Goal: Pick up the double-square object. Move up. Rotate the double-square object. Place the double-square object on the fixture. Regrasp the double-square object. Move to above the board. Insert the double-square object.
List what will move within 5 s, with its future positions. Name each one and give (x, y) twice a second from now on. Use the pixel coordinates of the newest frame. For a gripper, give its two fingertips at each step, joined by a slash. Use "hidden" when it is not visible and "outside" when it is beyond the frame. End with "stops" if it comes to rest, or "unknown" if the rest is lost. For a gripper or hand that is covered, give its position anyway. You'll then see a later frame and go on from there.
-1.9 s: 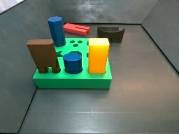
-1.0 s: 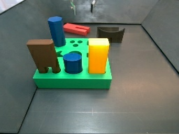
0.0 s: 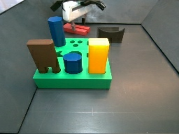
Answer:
red slotted double-square block: (76, 29) (76, 29) (76, 29) (76, 29) (76, 28) (77, 24) (80, 19) (83, 15) (82, 15) (79, 15) (77, 15)
gripper: (83, 26)/(75, 31) (79, 27)/(71, 32) (76, 28)/(71, 31) (75, 28)/(71, 31) (75, 28)/(72, 30) (75, 23)/(71, 25) (79, 18)/(75, 20) (82, 14)/(77, 16) (83, 14)/(76, 16) stops

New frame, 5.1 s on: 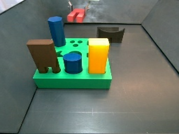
gripper: (83, 15)/(76, 15) (83, 16)/(77, 14) (82, 16)/(77, 14) (81, 16)/(78, 14) (80, 16)/(80, 14) (78, 16)/(81, 14) (77, 16)/(82, 14) (77, 16)/(83, 14) (76, 15)/(83, 15) (76, 15)/(83, 15) (76, 21)/(83, 22)

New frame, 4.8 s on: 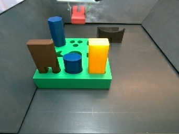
red slotted double-square block: (78, 15) (79, 23) (79, 29) (79, 31) stops
gripper: (76, 18)/(83, 18) (76, 26)/(83, 27) (77, 32)/(83, 32) (73, 30)/(88, 31) (72, 21)/(88, 21) (71, 15)/(87, 15) (72, 18)/(86, 16) (73, 19)/(84, 15) (76, 20)/(82, 14) (79, 20)/(80, 14) (82, 20)/(77, 14)

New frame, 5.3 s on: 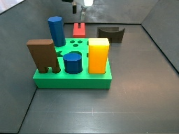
gripper: (83, 20)/(75, 14) (85, 19)/(73, 15) (87, 18)/(72, 16) (87, 17)/(71, 16) (87, 23)/(71, 22) (87, 30)/(72, 29) (87, 34)/(72, 33) stops

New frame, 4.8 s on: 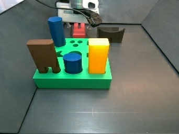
red slotted double-square block: (79, 31) (79, 31) (79, 31) (79, 31) (79, 29) (79, 23) (78, 14) (80, 9) (81, 4) (84, 0) (92, 1)
gripper: (87, 35)/(72, 33) (87, 35)/(72, 33) (87, 35)/(72, 33) (87, 35)/(72, 33) (83, 34)/(77, 33) (83, 26)/(76, 25) (83, 18)/(76, 17) (83, 7)/(75, 6) outside (90, 2)/(82, 2) (97, 4)/(89, 4)

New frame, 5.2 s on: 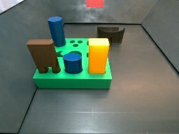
red slotted double-square block: (95, 2) (103, 1) (107, 1) (112, 2) (111, 10) (111, 22) (112, 28) (112, 30) stops
gripper: (100, 4)/(91, 4) (106, 4)/(98, 4) (113, 3)/(104, 4) (118, 3)/(109, 4) (117, 11)/(108, 11) (116, 26)/(108, 25) (116, 27)/(109, 27) (122, 26)/(105, 25) (125, 12)/(107, 12) outside outside

